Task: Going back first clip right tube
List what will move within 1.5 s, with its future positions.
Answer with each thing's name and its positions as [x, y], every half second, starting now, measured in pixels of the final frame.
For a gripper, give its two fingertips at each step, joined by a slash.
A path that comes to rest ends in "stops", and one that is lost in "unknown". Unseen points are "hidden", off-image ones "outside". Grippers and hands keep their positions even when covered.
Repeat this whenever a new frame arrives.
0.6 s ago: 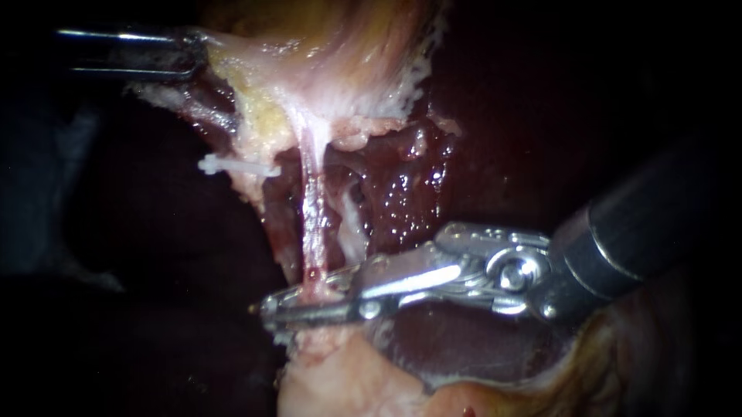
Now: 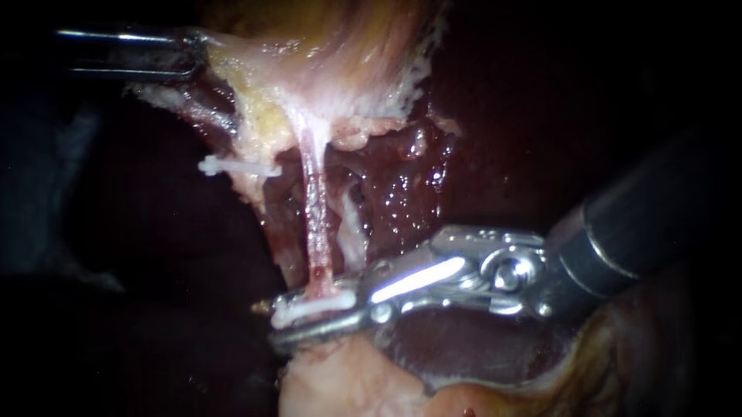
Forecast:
white plastic surgical clip: [313, 308] [315, 287] stops
right gripper: [275, 303]/[272, 343] [282, 262]/[275, 334] [343, 228]/[347, 298] [410, 214]/[415, 289]

